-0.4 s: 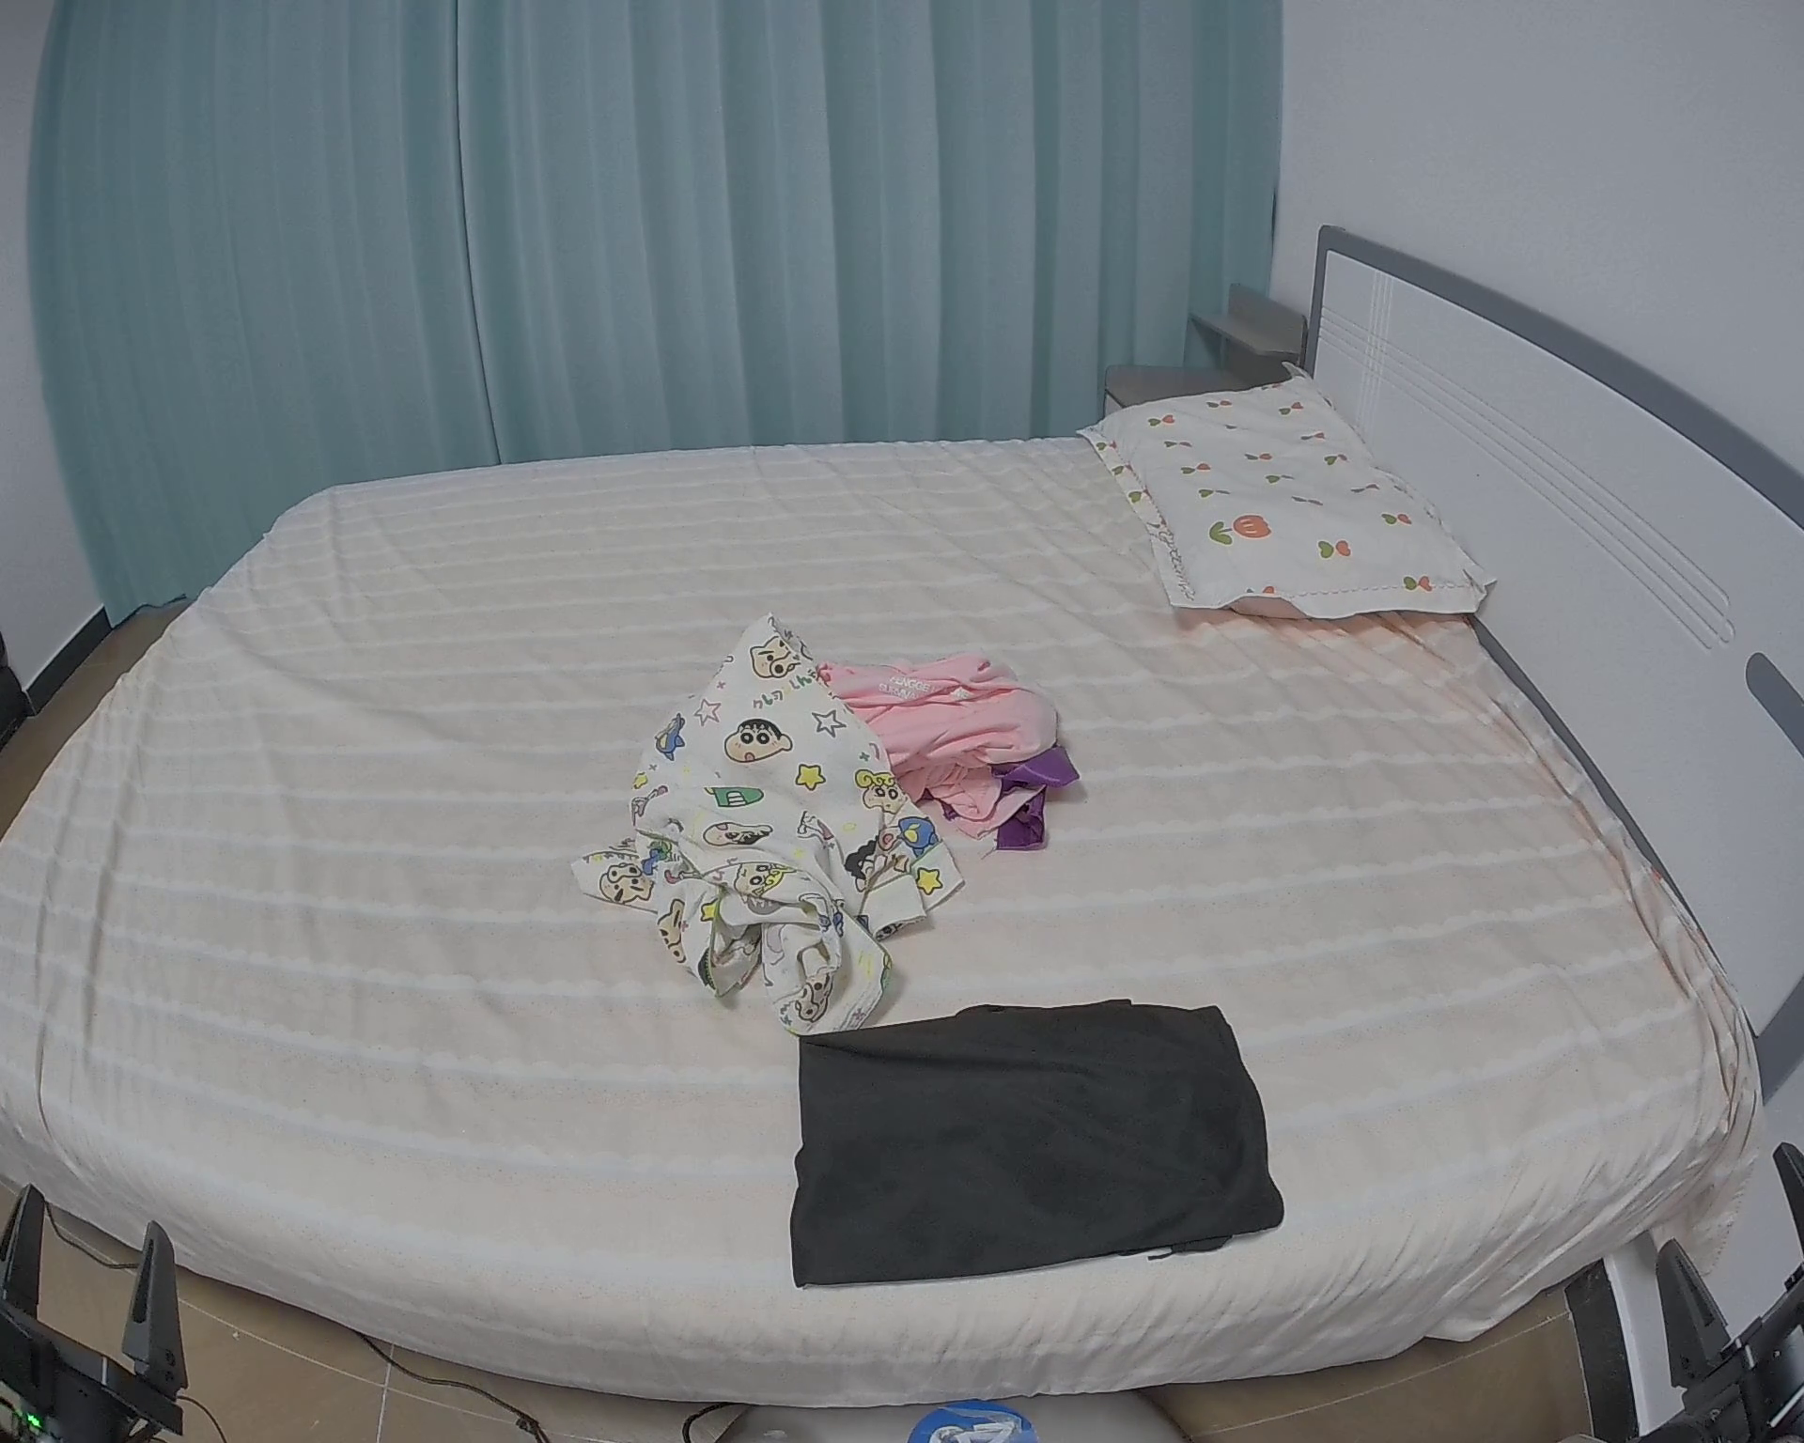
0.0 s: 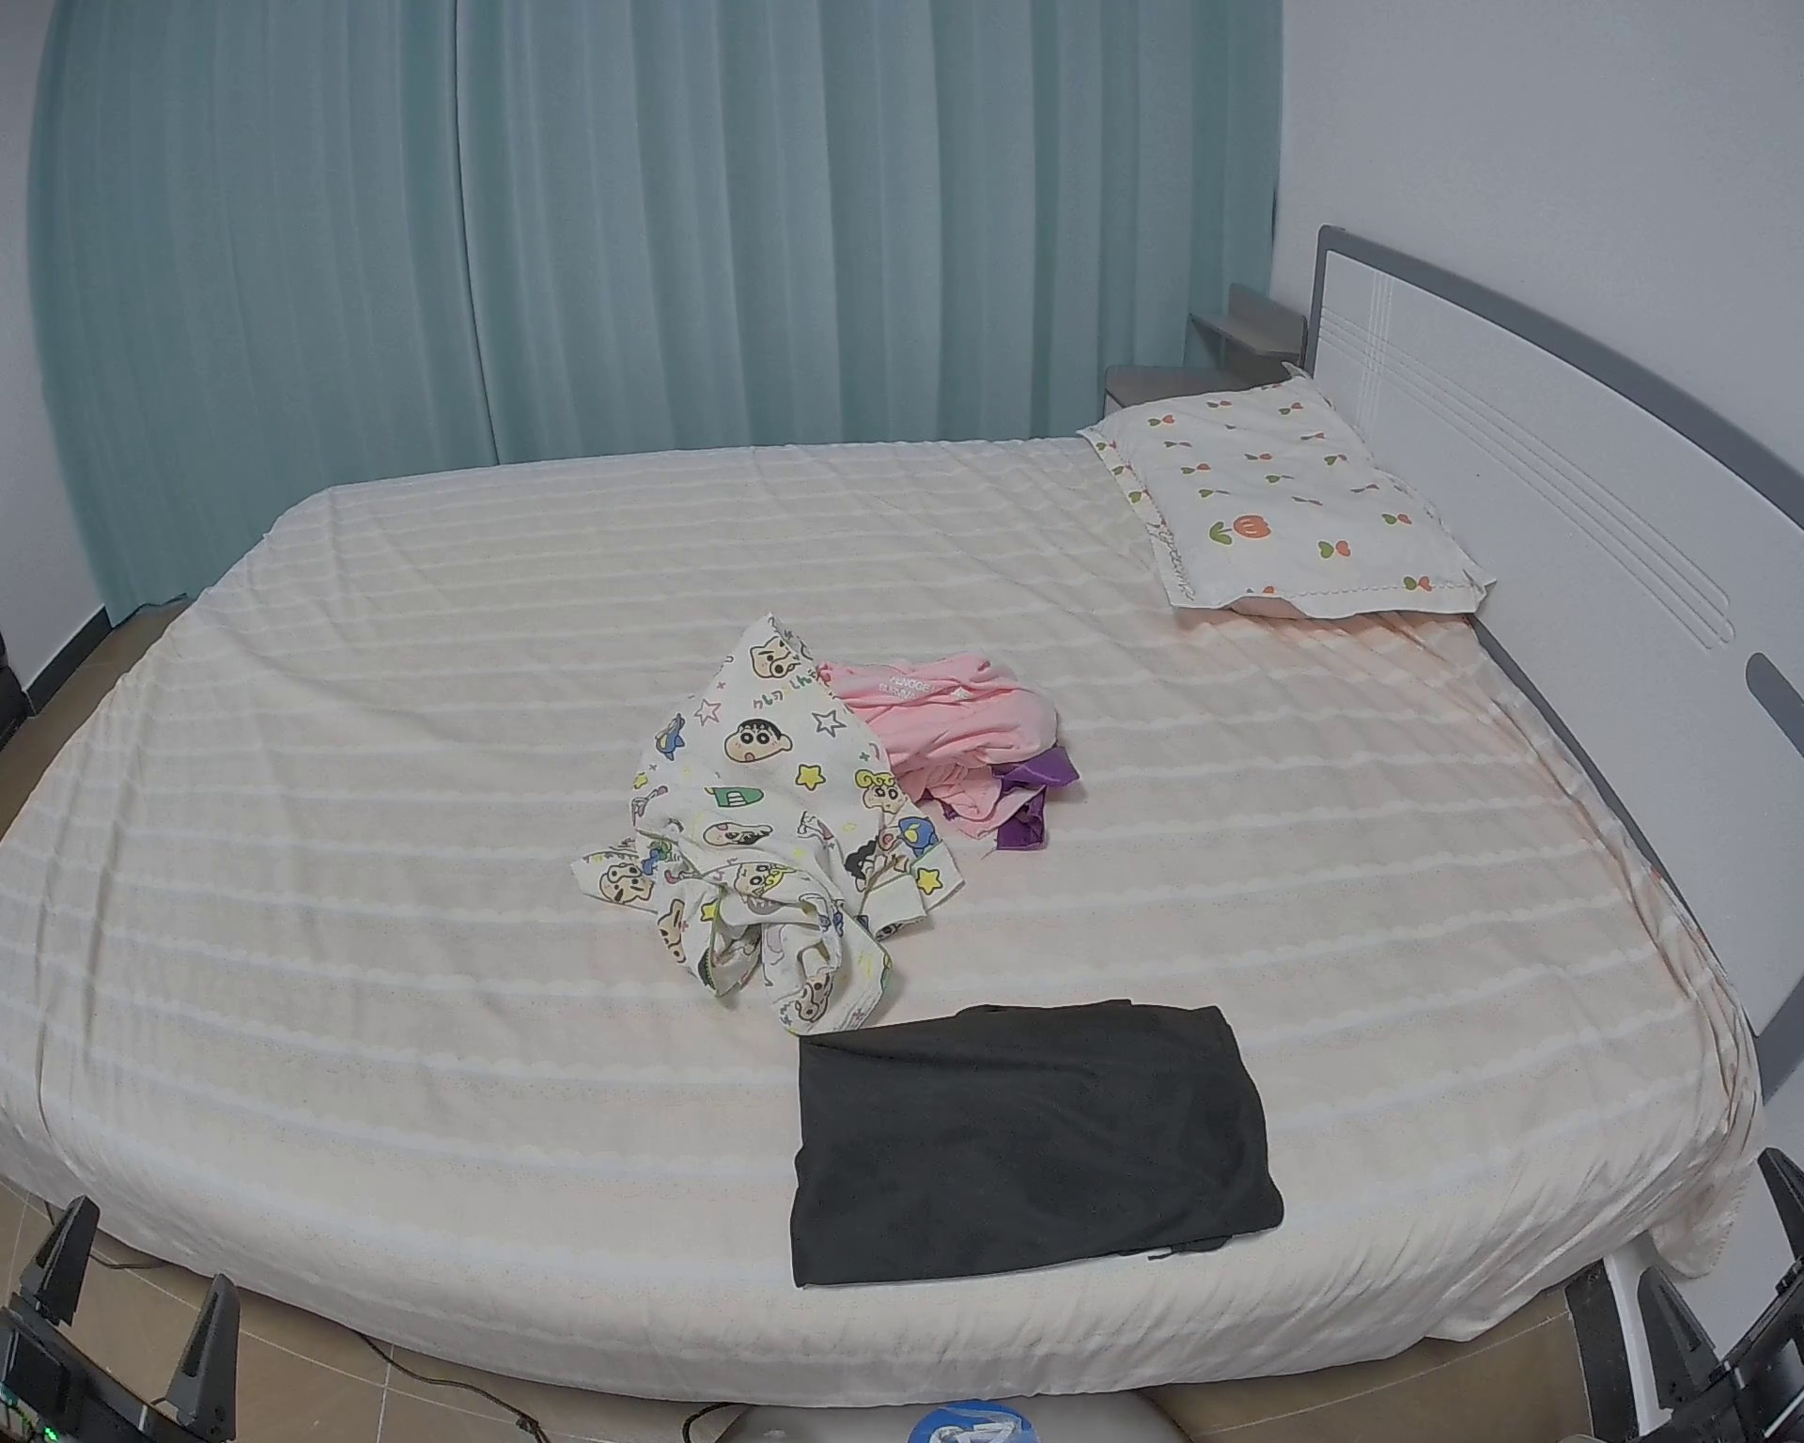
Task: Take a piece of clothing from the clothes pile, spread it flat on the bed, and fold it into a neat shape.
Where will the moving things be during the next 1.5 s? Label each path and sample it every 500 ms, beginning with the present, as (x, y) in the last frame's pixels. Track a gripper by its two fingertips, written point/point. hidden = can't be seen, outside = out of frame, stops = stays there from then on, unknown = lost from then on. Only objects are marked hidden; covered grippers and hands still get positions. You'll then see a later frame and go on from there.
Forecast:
robot's right gripper: (1663, 1254)/(1770, 1152) (1684, 1227)/(1791, 1143) (1667, 1252)/(1763, 1170) (1699, 1215)/(1784, 1161)

